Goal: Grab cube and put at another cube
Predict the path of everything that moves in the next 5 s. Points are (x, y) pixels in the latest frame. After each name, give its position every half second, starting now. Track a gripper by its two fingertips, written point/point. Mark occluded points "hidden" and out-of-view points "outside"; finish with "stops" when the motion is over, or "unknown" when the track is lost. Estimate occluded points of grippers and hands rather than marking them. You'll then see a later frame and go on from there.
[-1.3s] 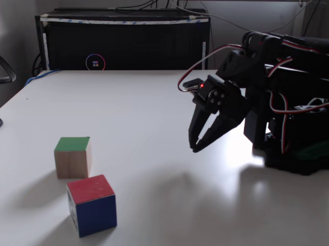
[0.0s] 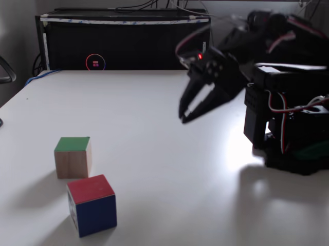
wooden cube with green top: (73, 157) (73, 157) (73, 157) (73, 157) (73, 157) (73, 157) (72, 153) (70, 148) (77, 151) (90, 158) (104, 166)
gripper: (184, 124)/(183, 124) (154, 97)/(127, 80) (133, 120)/(93, 114) (106, 136)/(63, 129) (96, 156)/(52, 151) (91, 162)/(49, 159) (87, 164)/(60, 163) (84, 158)/(59, 155) (101, 160)/(70, 159) (114, 166)/(79, 166) (121, 173)/(85, 174)

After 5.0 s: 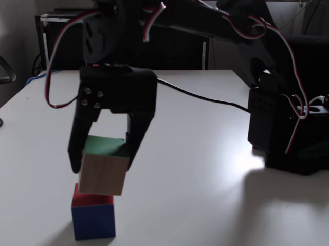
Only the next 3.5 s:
wooden cube with green top: (104, 166) (99, 169) (94, 173) (90, 175) stops
gripper: (121, 173)/(85, 174) (117, 175)/(80, 175) (115, 180)/(78, 180) (113, 176)/(55, 177) (146, 110)/(91, 94) (147, 141)/(146, 140) (167, 146)/(167, 146) (177, 138)/(177, 138)

